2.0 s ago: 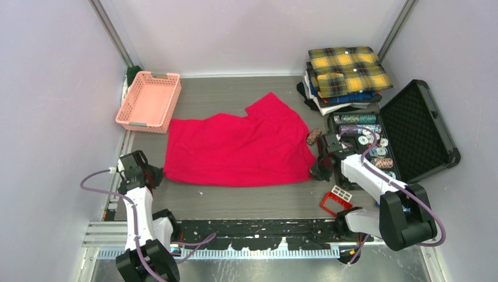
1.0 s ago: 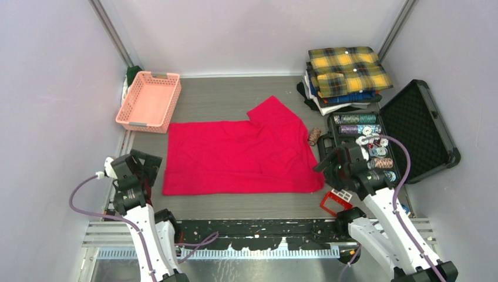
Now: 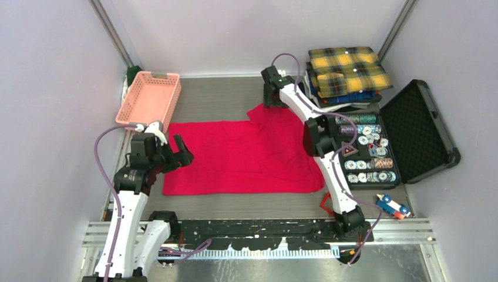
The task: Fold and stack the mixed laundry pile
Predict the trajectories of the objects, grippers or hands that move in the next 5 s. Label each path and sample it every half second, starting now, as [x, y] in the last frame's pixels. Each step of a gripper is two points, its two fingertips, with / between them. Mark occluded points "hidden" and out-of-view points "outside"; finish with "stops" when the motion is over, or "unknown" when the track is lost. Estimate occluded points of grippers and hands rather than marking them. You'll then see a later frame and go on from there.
robot's left gripper: [171, 162]/[193, 155] [172, 164]/[194, 157] [172, 164]/[194, 157] [165, 162]/[186, 154] [174, 130]/[191, 122] [181, 114]/[195, 108] [179, 116]/[192, 111] [175, 118]/[184, 114] [180, 117]/[181, 117] [181, 119]/[181, 119] [177, 124]/[178, 124]
robot's right gripper: [270, 107]/[283, 107] [269, 95]/[282, 95] [272, 97]/[275, 97] [275, 99]/[275, 99] [288, 101]/[288, 101] [302, 101]/[302, 101] [300, 97]/[300, 97] [293, 96]/[293, 96] [289, 99]/[289, 99] [283, 95]/[283, 95] [294, 104]/[294, 104]

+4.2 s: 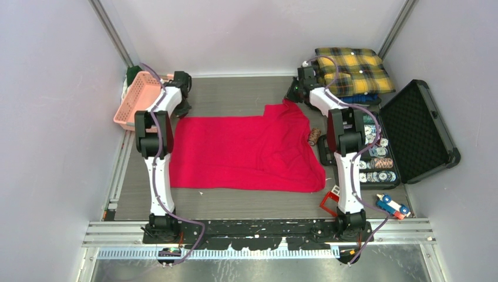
red t-shirt: [247, 151] [247, 153] [246, 154] [246, 157] [246, 160] stops
robot's left gripper: [181, 117]/[181, 117] [179, 120]/[179, 120] [178, 130]/[178, 130] [174, 132]/[175, 132] [173, 136]/[173, 136] [174, 143]/[174, 142] [175, 148]/[175, 148] [170, 143]/[170, 143] [164, 152]/[177, 142] [194, 145]/[202, 142] [226, 141]/[232, 140]
robot's right gripper: [285, 99]/[285, 99] [287, 92]/[287, 92] [297, 111]/[297, 111] [307, 126]/[307, 126] [310, 132]/[310, 132] [309, 148]/[309, 148] [313, 153]/[313, 153] [314, 155]/[314, 155] [311, 158]/[321, 163] [293, 140]/[295, 141] [286, 147]/[287, 147]

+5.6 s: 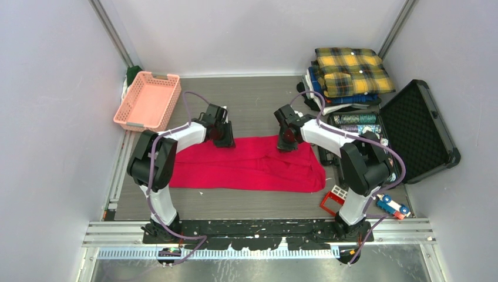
red t-shirt: [246, 163] [246, 163] [246, 163] [246, 163] [246, 163] [246, 162] [245, 161] [233, 155] [238, 153] [244, 152] [244, 151]
robot's left gripper: [230, 146]/[235, 145] [227, 140]/[232, 140] [224, 139]/[228, 139] [222, 145]/[227, 145] [222, 145]/[227, 145] [210, 153]/[221, 153] [205, 163]/[216, 162] [204, 175]/[215, 173] [231, 181]/[240, 176] [253, 184]/[260, 177] [213, 175]/[229, 168]
robot's right gripper: [281, 151]/[281, 151] [280, 166]/[280, 166] [281, 146]/[281, 146] [280, 160]/[280, 160] [277, 175]/[277, 175] [275, 157]/[283, 159] [268, 154]/[275, 156] [247, 133]/[253, 134] [238, 115]/[244, 117] [235, 114]/[240, 115] [234, 112]/[244, 113]

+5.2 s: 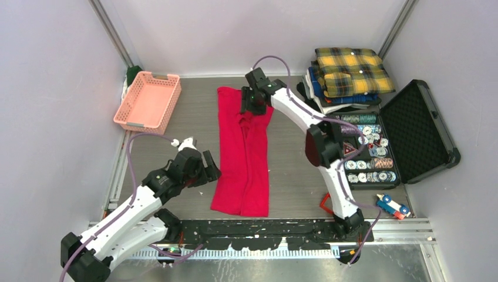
red t-shirt: [244, 151] [244, 151] [244, 151] [247, 154] [249, 155] [249, 155] [249, 155] [249, 156] [249, 155] [248, 147] [249, 137]
robot's left gripper: [204, 178]/[220, 173] [210, 193]/[225, 192] [219, 200]/[220, 200] [213, 207]/[220, 204] [206, 213]/[220, 206] [215, 214]/[225, 210] [223, 218]/[230, 215] [226, 218]/[229, 217] [225, 216]/[226, 216] [225, 197]/[226, 197] [226, 162]/[226, 162]
robot's right gripper: [241, 115]/[252, 115] [258, 177]/[269, 177] [259, 193]/[260, 193] [274, 200]/[281, 201] [280, 194]/[293, 196] [273, 208]/[282, 209] [267, 213]/[276, 215] [274, 222]/[279, 223] [281, 220]/[281, 220] [272, 195]/[272, 195] [279, 160]/[279, 160]

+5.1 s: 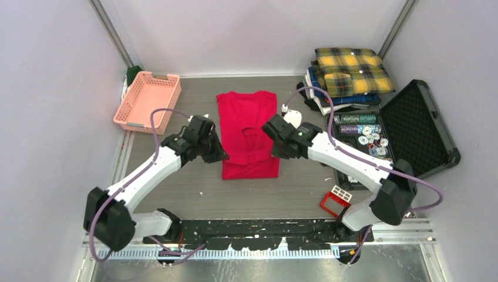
robot's left gripper: [227, 157]/[227, 157] [227, 135]/[227, 135] [225, 132]/[227, 131] [210, 137]/[229, 130] [216, 172]/[230, 168] [224, 167]/[235, 163] [226, 167]/[227, 167] [220, 177]/[221, 177] stops
robot's right gripper: [278, 153]/[278, 153] [275, 135]/[275, 135] [272, 131]/[272, 131] [271, 126]/[284, 127] [268, 164]/[279, 165] [268, 165]/[274, 166] [274, 165]/[277, 165] [277, 173]/[289, 176] [262, 170]/[266, 172] [262, 172]/[269, 176] [264, 175]/[266, 176]

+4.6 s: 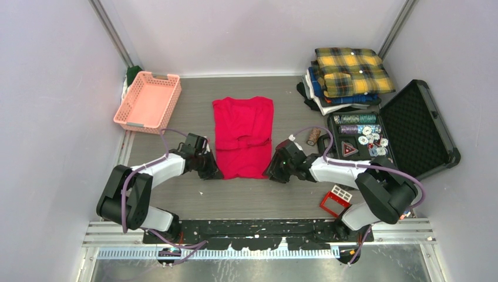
red t-shirt: [244, 138] [244, 138] [244, 130] [244, 154] [244, 151] [245, 145] [246, 141] [245, 136] stops
robot's left gripper: [222, 177]/[222, 176] [223, 177]/[223, 176] [223, 156]/[223, 155] [216, 190]/[217, 190] [216, 181]/[217, 181] [219, 151]/[220, 151] [219, 131]/[220, 131] [219, 119]/[219, 119] [219, 118]/[219, 118] [200, 120]/[216, 110] [207, 133]/[221, 125]
robot's right gripper: [264, 174]/[271, 178] [264, 175]/[265, 175] [271, 159]/[271, 159] [276, 190]/[276, 190] [277, 181]/[277, 181] [281, 152]/[281, 152] [277, 128]/[277, 128] [273, 119]/[273, 119] [272, 115]/[272, 115] [278, 116]/[293, 118] [263, 120]/[277, 123]

